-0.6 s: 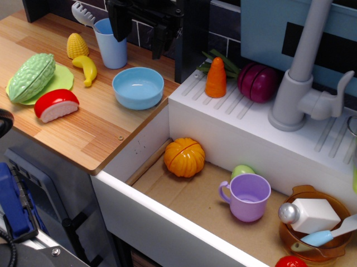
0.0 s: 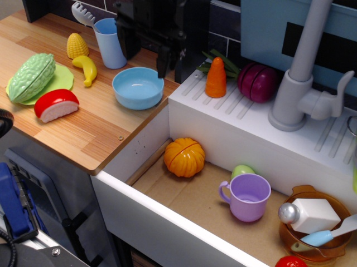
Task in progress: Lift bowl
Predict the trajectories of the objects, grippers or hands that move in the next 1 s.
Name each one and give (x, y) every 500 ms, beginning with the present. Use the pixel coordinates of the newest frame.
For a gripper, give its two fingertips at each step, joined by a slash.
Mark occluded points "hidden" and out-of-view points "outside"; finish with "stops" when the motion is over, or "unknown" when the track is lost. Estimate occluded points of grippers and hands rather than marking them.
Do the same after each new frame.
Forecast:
black gripper: (128, 60)/(161, 77) (139, 87)/(167, 104) (144, 102)/(158, 112)

